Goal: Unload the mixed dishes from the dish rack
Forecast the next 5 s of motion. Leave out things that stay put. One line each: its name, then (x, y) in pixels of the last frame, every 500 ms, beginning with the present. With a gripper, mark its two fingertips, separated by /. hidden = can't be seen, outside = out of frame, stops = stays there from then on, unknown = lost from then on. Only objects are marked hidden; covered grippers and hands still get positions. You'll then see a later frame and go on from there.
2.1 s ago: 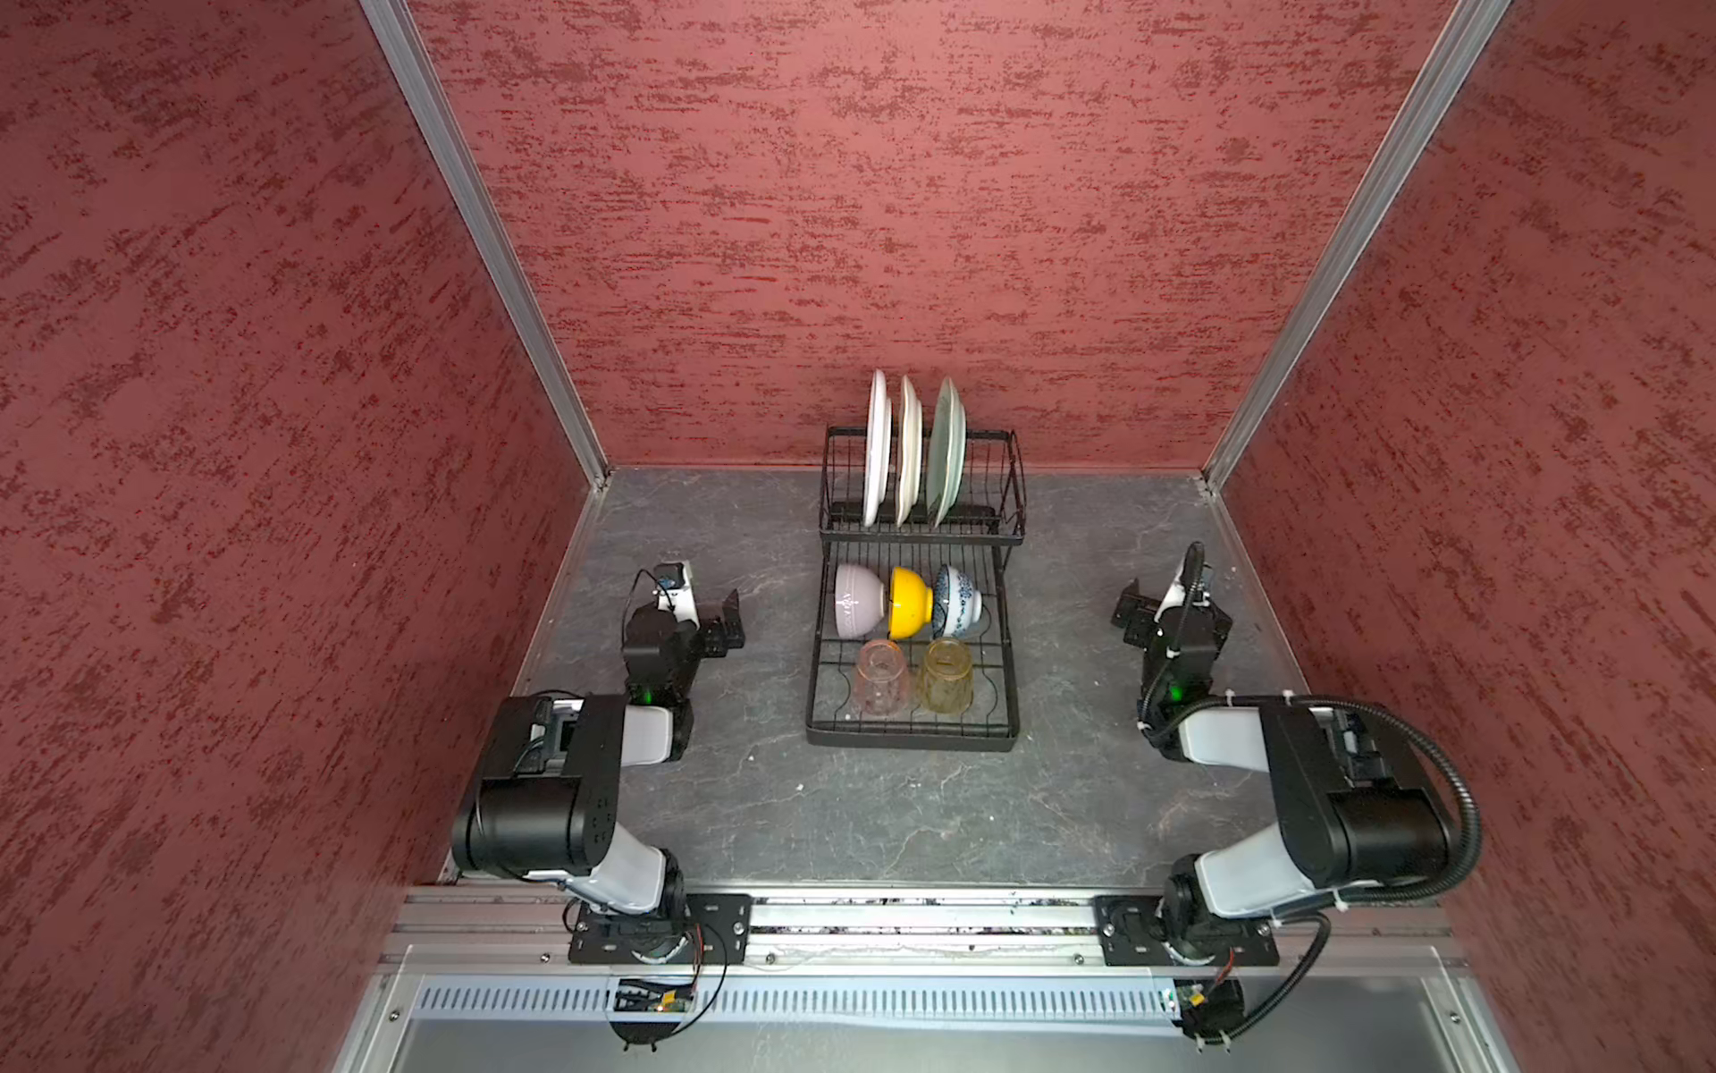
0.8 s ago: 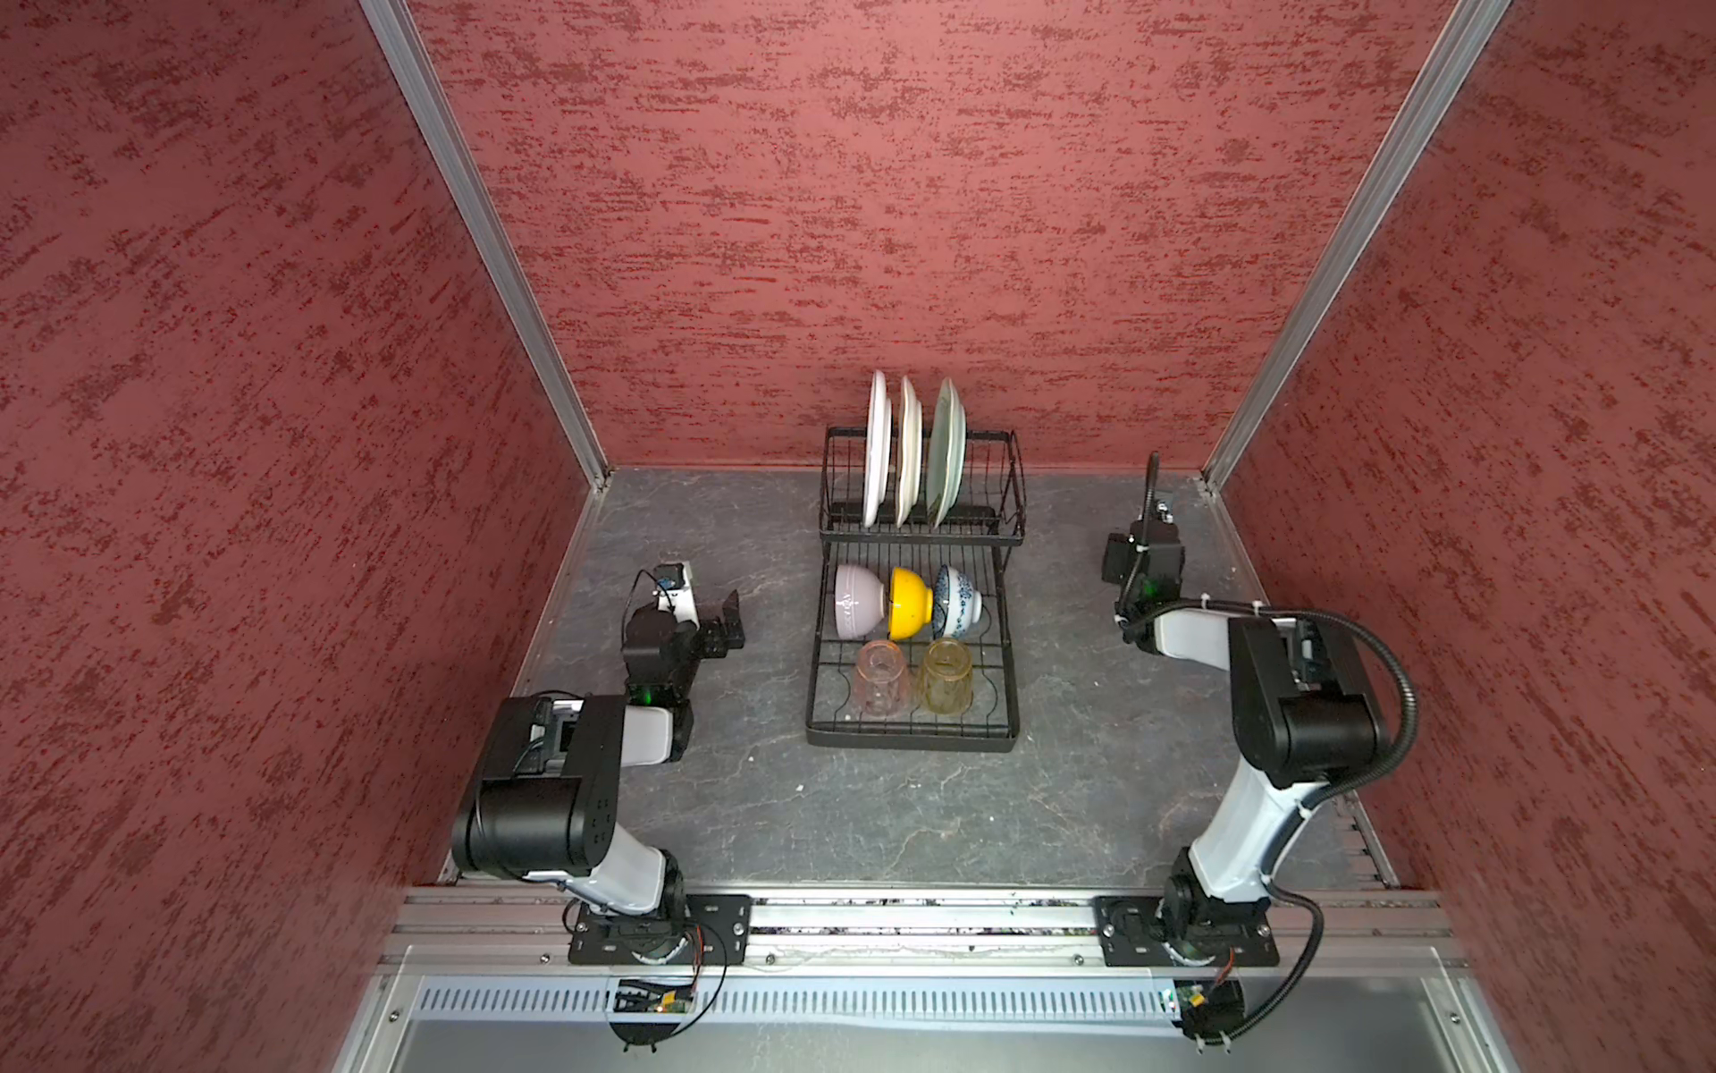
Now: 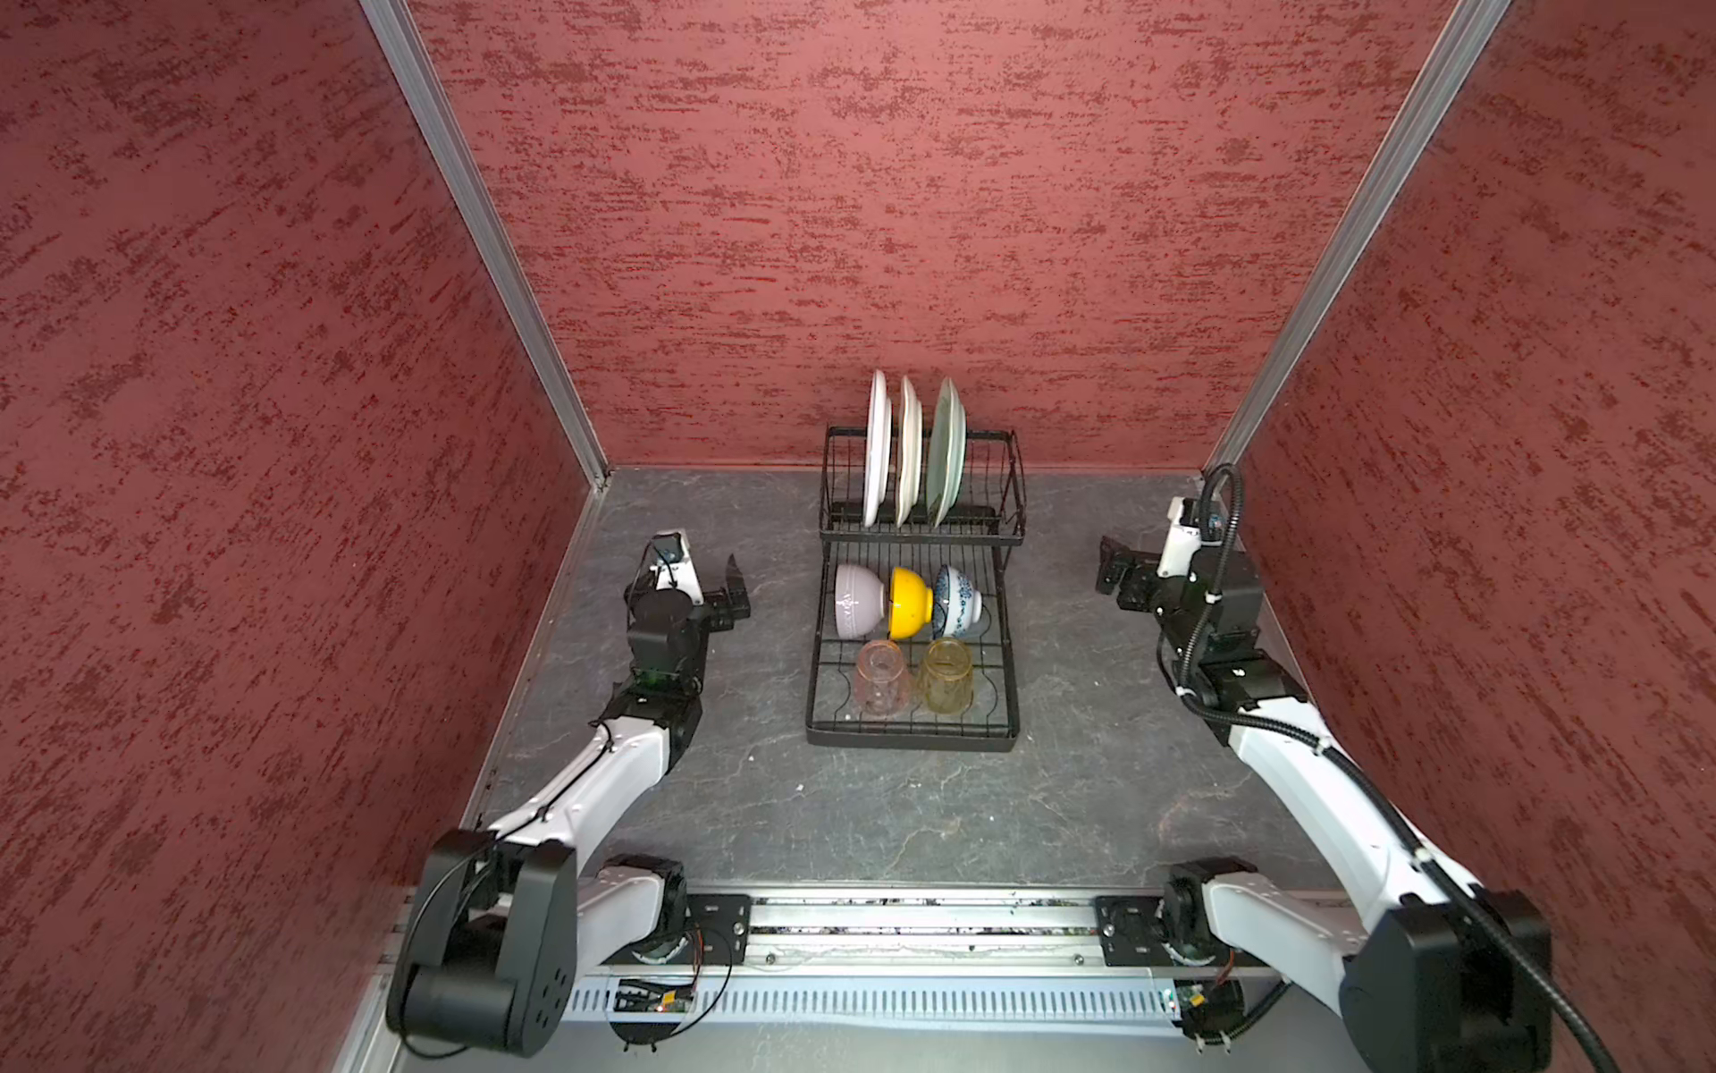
amber glass cup: (947, 676) (947, 676) (947, 676) (947, 676) (952, 672) (959, 669) (962, 663) (960, 653) (952, 635) (950, 613) (944, 605)
robot's left gripper: (659, 566)/(730, 558) (658, 593)/(732, 575) (673, 606)/(743, 587) (676, 606)/(745, 585) (677, 607)/(746, 586) (679, 608)/(747, 587) (684, 609)/(751, 588) (728, 621)/(792, 607) (806, 635)/(864, 628) (858, 624)/(901, 616) (893, 610)/(925, 603)
robot's right gripper: (1103, 541)/(1171, 549) (1018, 600)/(1076, 597) (947, 657)/(1004, 646) (923, 667)/(981, 657) (934, 657)/(986, 654) (944, 657)/(990, 658) (953, 651)/(997, 655) (958, 635)/(1000, 643) (959, 612)/(996, 624) (958, 592)/(988, 605) (958, 581)/(980, 595)

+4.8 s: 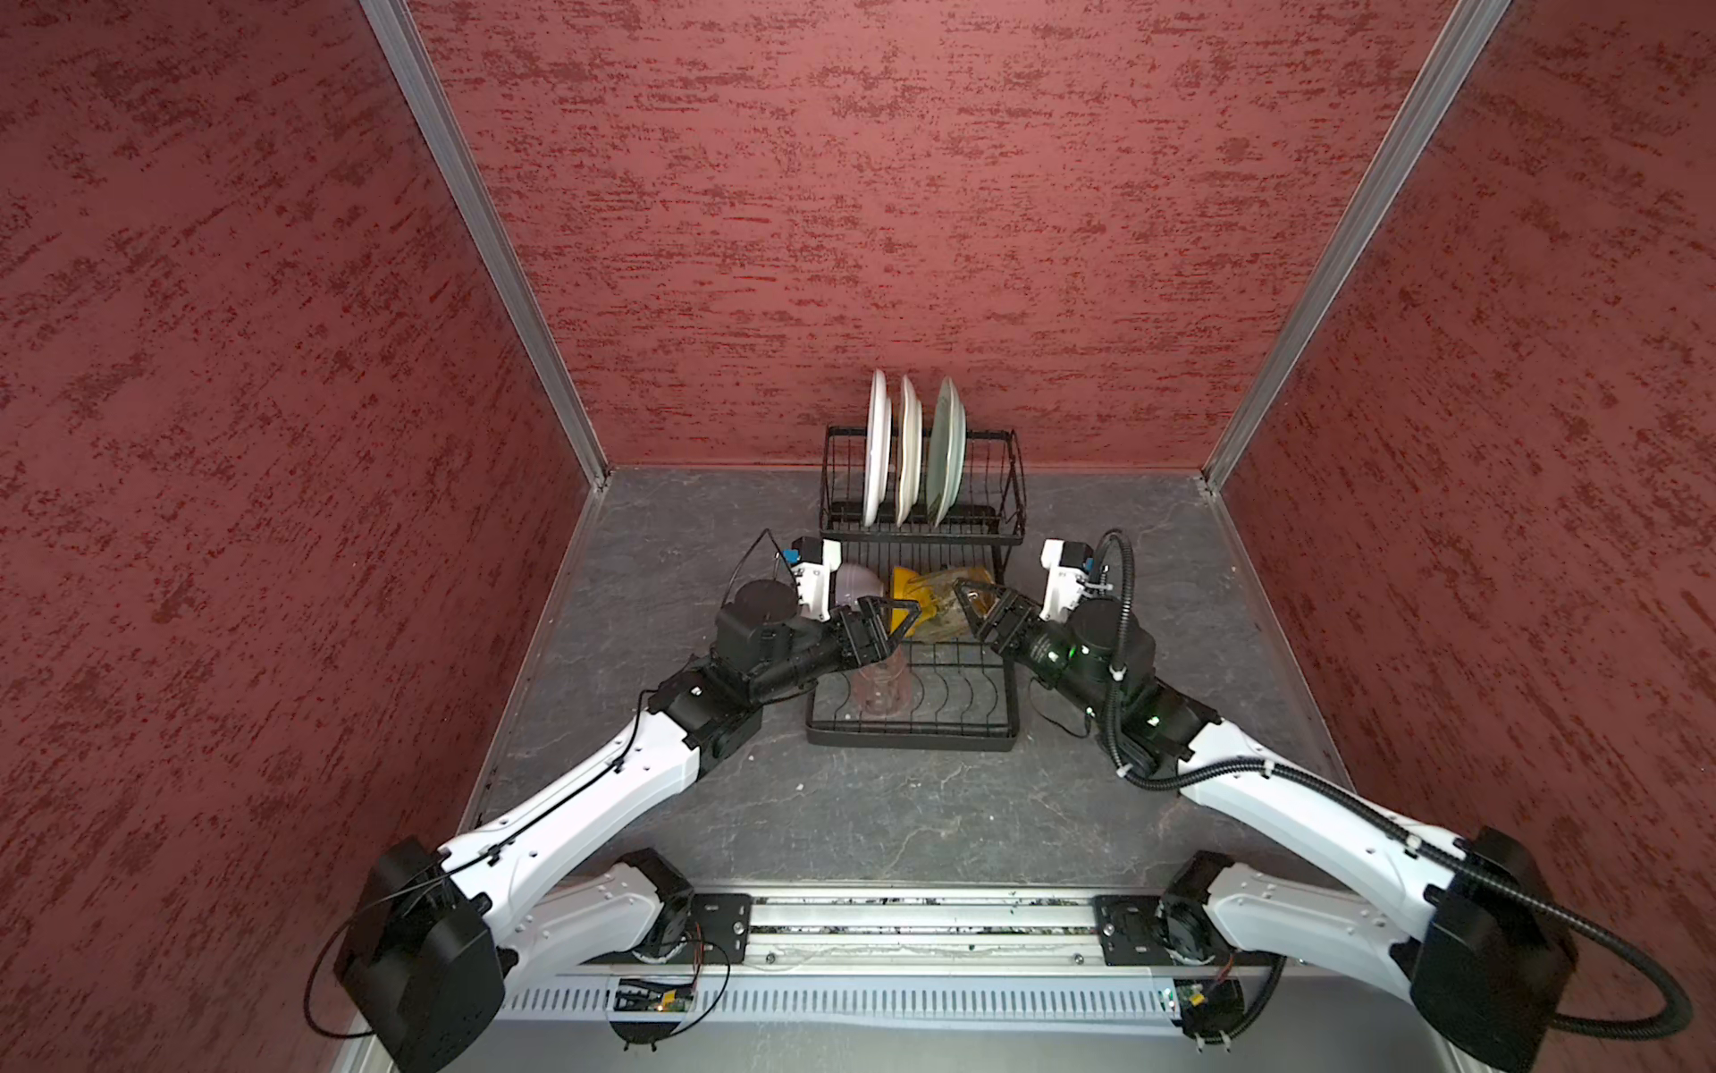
amber glass cup: (947, 606) (940, 604) (936, 601) (936, 606) (826, 597) (737, 590) hidden (654, 601) stops
robot's left gripper: (883, 617)/(919, 609) (914, 603)/(936, 598) (919, 602)/(931, 599) (925, 609)/(930, 608) (885, 611)/(888, 610) (722, 606)/(725, 604) (704, 614)/(707, 613) (680, 598)/(682, 597) (654, 604)/(706, 588) (641, 590)/(708, 565) (700, 611)/(765, 590)
robot's right gripper: (959, 582)/(984, 596) (951, 581)/(969, 595) (950, 579)/(963, 594) (953, 580)/(966, 597) (984, 588)/(1019, 606) (1002, 604)/(1062, 612) (994, 619)/(1055, 621) (1003, 635)/(1065, 636) (994, 648)/(1055, 650) (969, 647)/(1023, 652) (911, 673)/(965, 670)

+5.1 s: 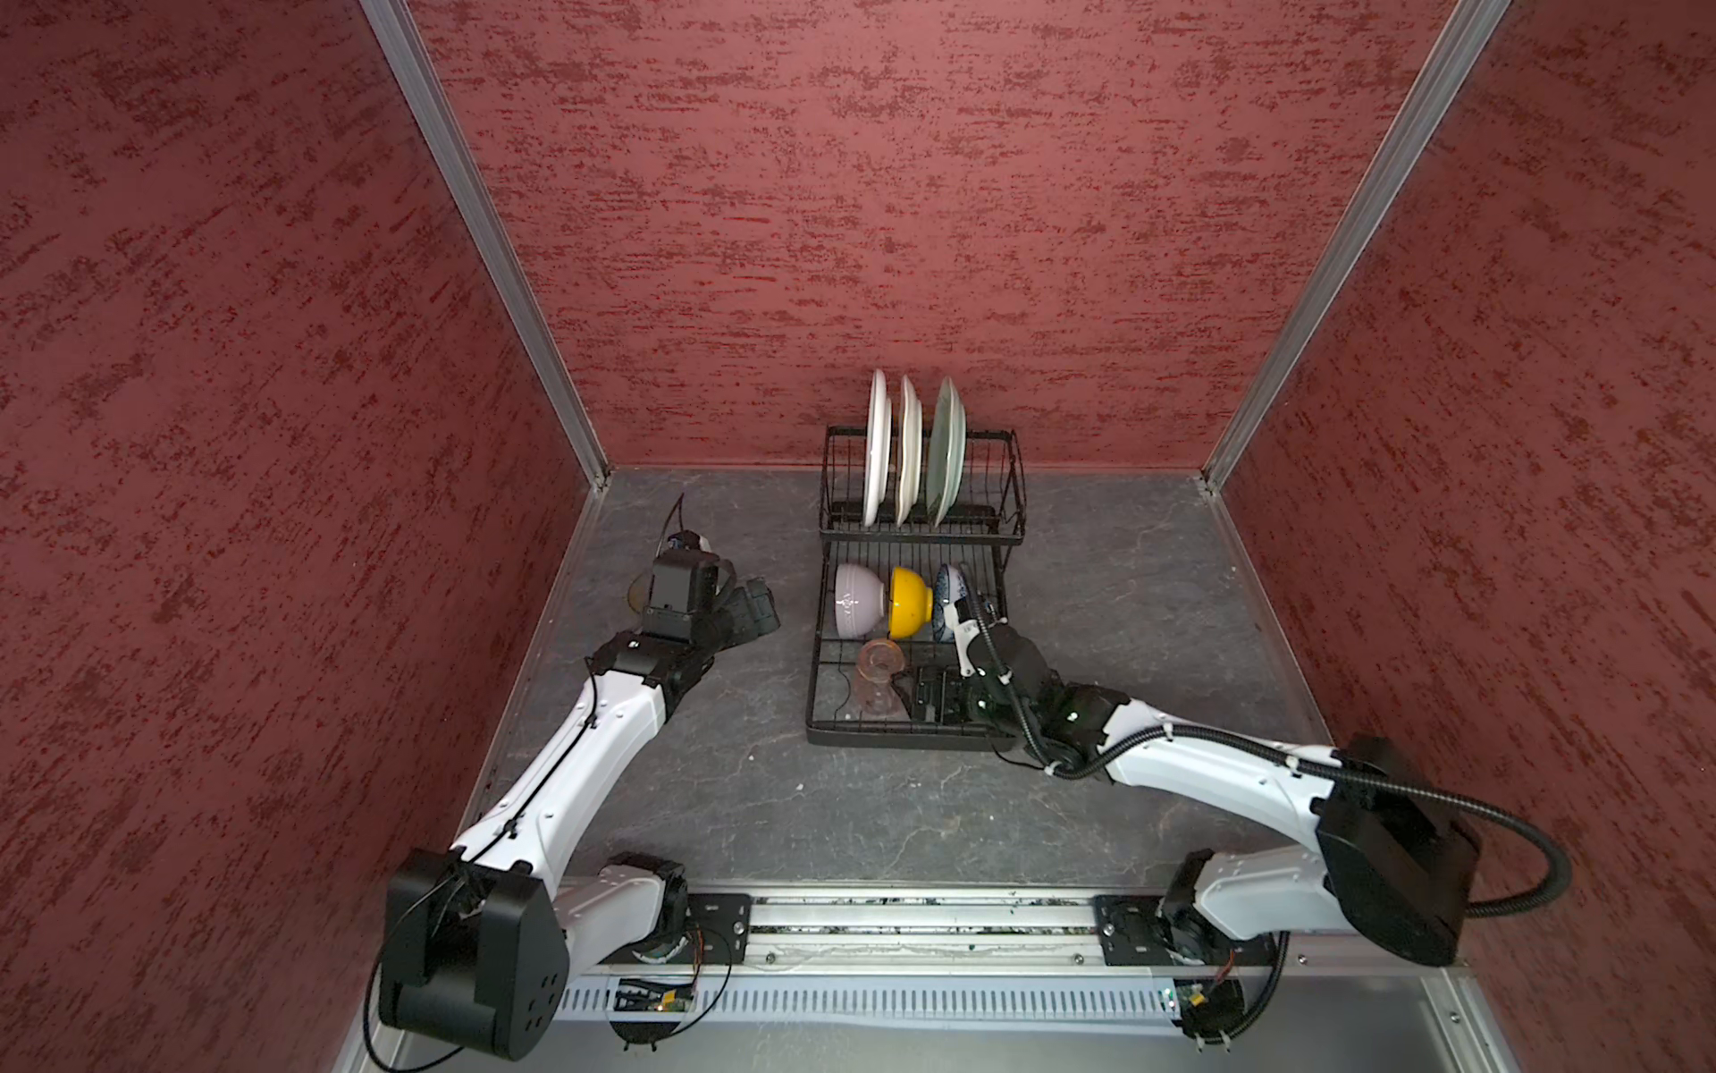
pink glass cup: (879, 676) (879, 676) hidden hidden (894, 673) (915, 664) (922, 646) (928, 628) (930, 622) (927, 622) (888, 630)
robot's left gripper: (705, 617)/(769, 597) (712, 623)/(775, 603) (717, 623)/(779, 604) (727, 621)/(789, 605) (740, 622)/(801, 610) (774, 632)/(827, 623) (844, 637)/(878, 631) (888, 628)/(906, 623) (916, 624)/(921, 622) (927, 623)/(928, 623) (894, 637)/(896, 636)
robot's right gripper: (893, 679)/(947, 675) (854, 667)/(912, 660) (849, 670)/(903, 662) (857, 669)/(904, 664) (870, 665)/(917, 664) (908, 649)/(950, 657) (936, 622)/(968, 639) (934, 601)/(959, 619) (936, 594)/(957, 613) (936, 595)/(962, 622) (985, 599)/(1022, 622)

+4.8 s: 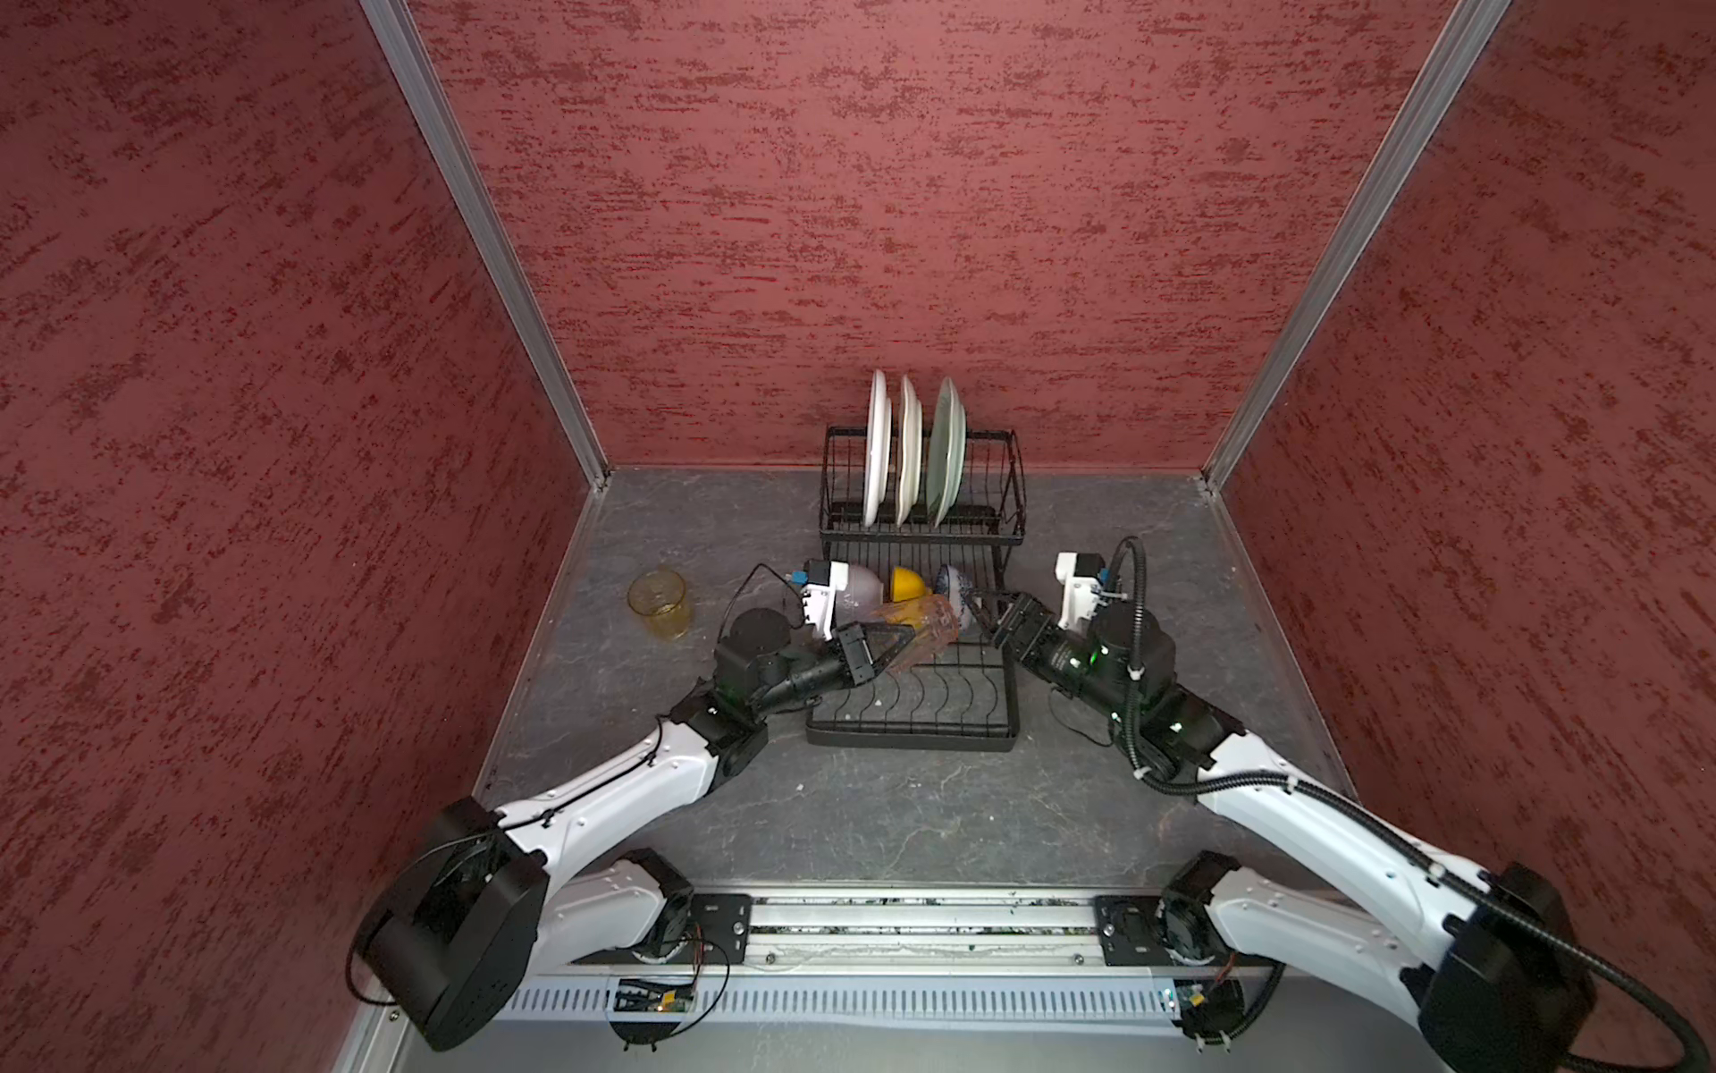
pink glass cup: (920, 628) (825, 636) (761, 641) hidden hidden hidden (748, 563) stops
robot's left gripper: (910, 632)/(912, 632) (841, 635)/(843, 635) (748, 642)/(751, 640) (745, 614)/(748, 613) (754, 591)/(757, 590) (759, 575)/(762, 575) (764, 565)/(767, 564) (749, 545)/(783, 539) (725, 551)/(788, 534) (724, 580)/(786, 559) (734, 614)/(796, 596)
robot's right gripper: (969, 593)/(999, 618) (1005, 609)/(1053, 628) (998, 609)/(1053, 622) (1002, 610)/(1057, 622) (1006, 618)/(1061, 629) (1004, 631)/(1060, 642) (994, 643)/(1048, 653) (988, 646)/(1043, 656) (973, 647)/(1025, 657) (963, 631)/(1002, 636) (960, 620)/(1001, 624)

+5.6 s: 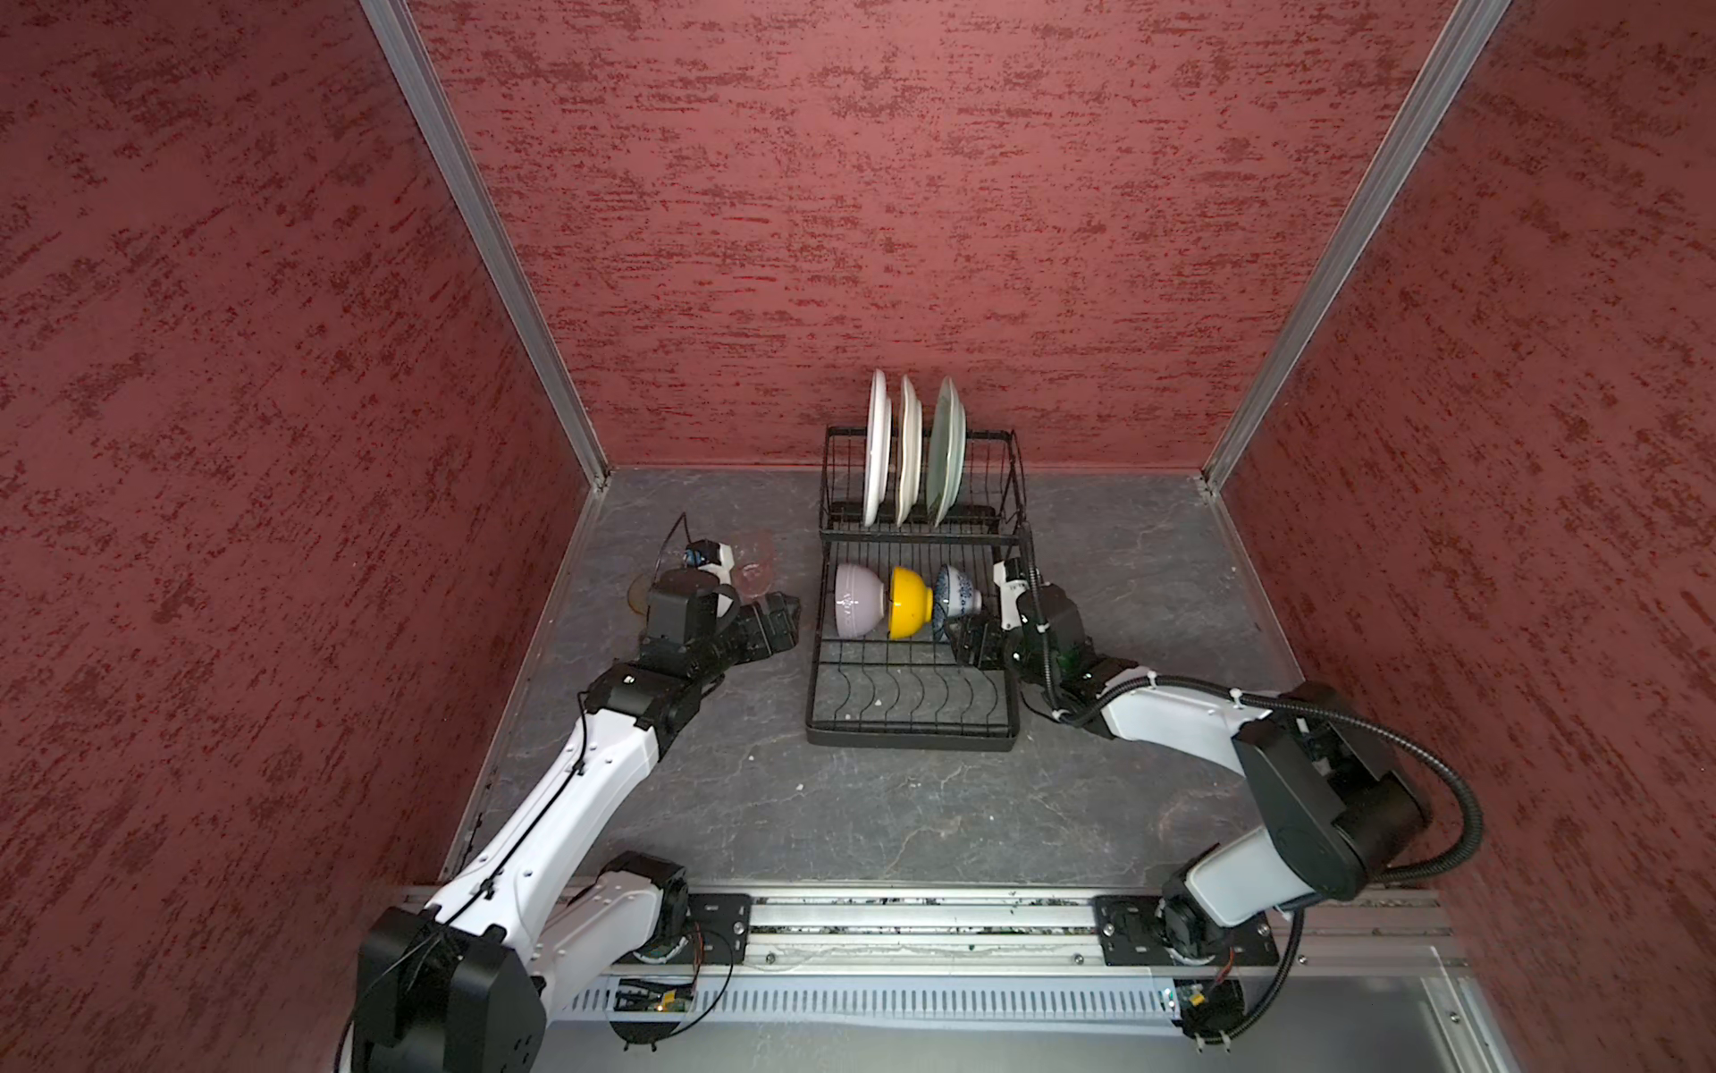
blue and white patterned bowl: (957, 601) (957, 601) (957, 601) (957, 601) (964, 601) (974, 603) (979, 610) (981, 619) (976, 632) (966, 638) (953, 641)
robot's left gripper: (738, 619)/(799, 605) (741, 621)/(801, 609) (744, 620)/(803, 609) (750, 623)/(808, 612) (752, 624)/(810, 613) (753, 625)/(810, 613) (760, 625)/(816, 613) (771, 627)/(826, 616) (799, 649)/(852, 640) (831, 664)/(882, 655) (853, 669)/(904, 660)
robot's right gripper: (947, 621)/(991, 623) (939, 611)/(983, 611) (938, 608)/(975, 606) (941, 608)/(977, 605) (946, 608)/(984, 603) (959, 613)/(998, 608) (966, 618)/(1004, 616) (972, 627)/(1006, 627) (977, 644)/(1003, 647) (969, 650)/(990, 653) (960, 649)/(978, 651)

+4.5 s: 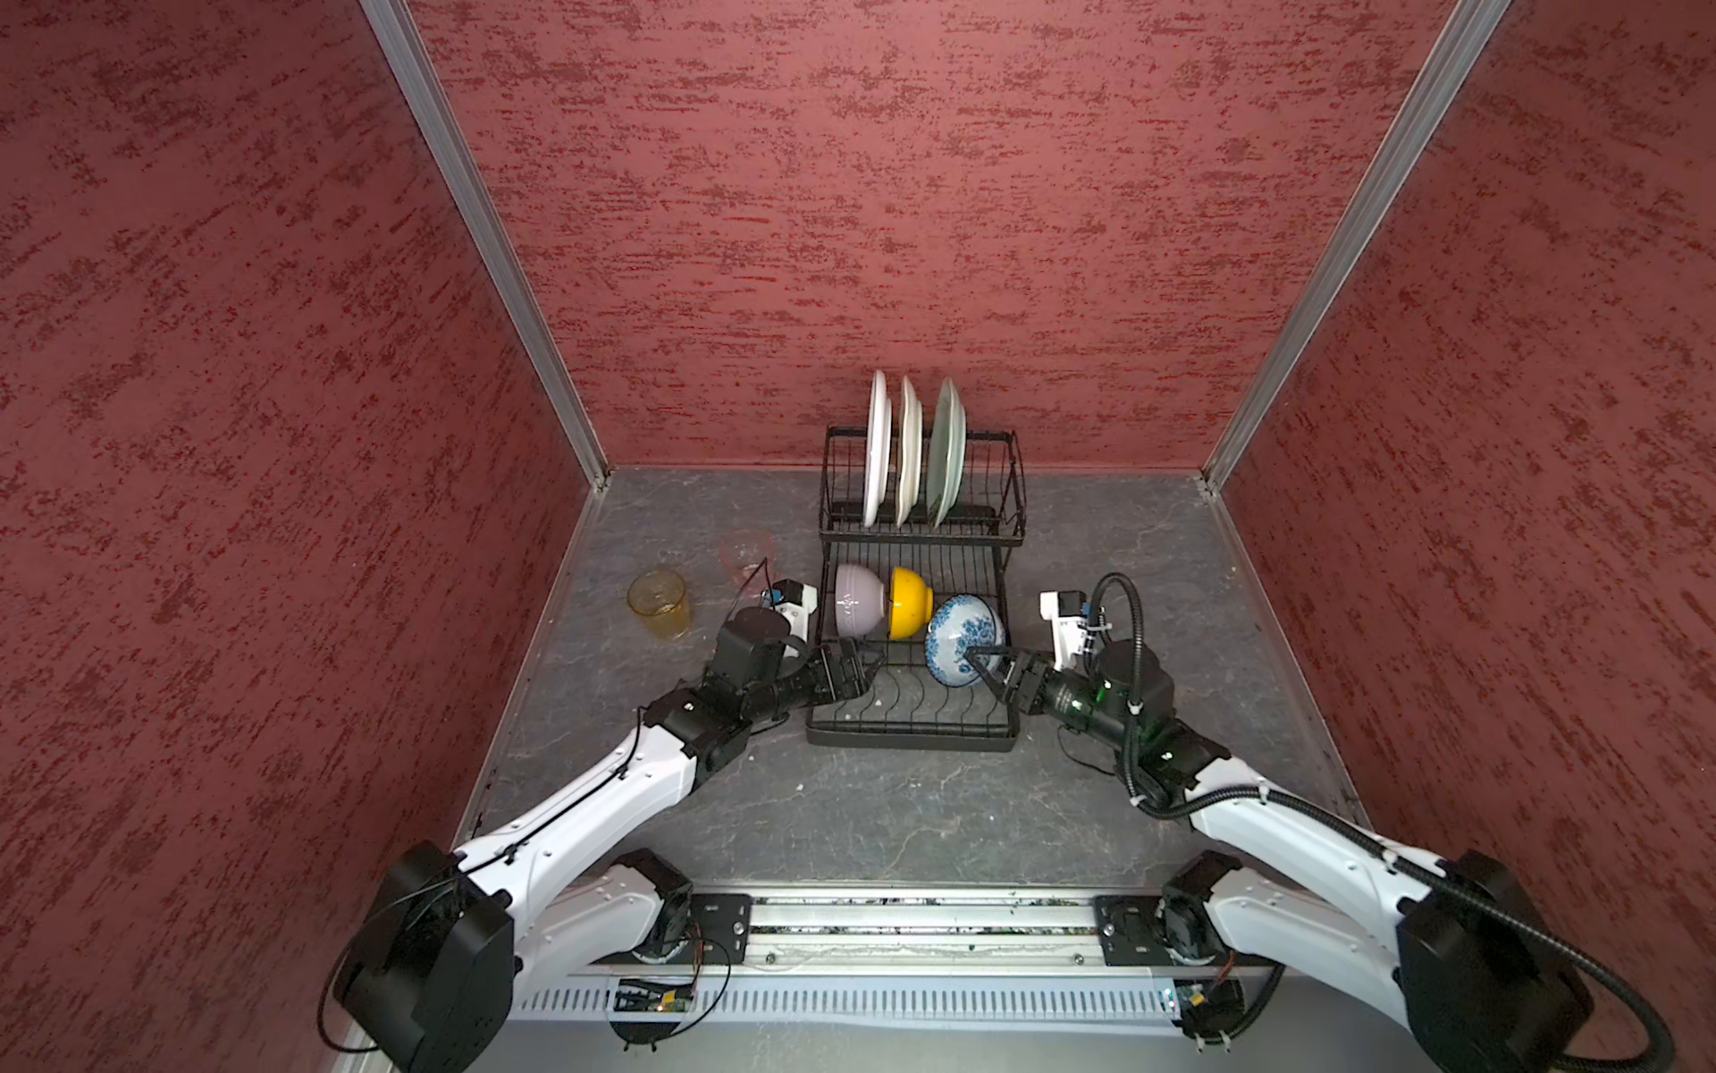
blue and white patterned bowl: (965, 638) (952, 641) (941, 646) (930, 663) (928, 663) (928, 665) (917, 665) (884, 676) (824, 681) (757, 681) (724, 668)
robot's left gripper: (832, 664)/(884, 655) (854, 670)/(905, 661) (869, 667)/(917, 659) (889, 661)/(914, 657) (911, 664)/(918, 663) (910, 667)/(914, 667) (895, 665)/(899, 664) (856, 678)/(860, 678) (791, 684)/(796, 683) (722, 695)/(727, 693) (690, 691)/(694, 688)
robot's right gripper: (968, 650)/(989, 653) (960, 649)/(977, 651) (952, 656)/(966, 656) (943, 670)/(956, 669) (940, 669)/(953, 668) (938, 671)/(955, 669) (943, 666)/(969, 663) (949, 666)/(981, 663) (953, 666)/(987, 663) (957, 663)/(990, 655) (964, 666)/(1003, 655)

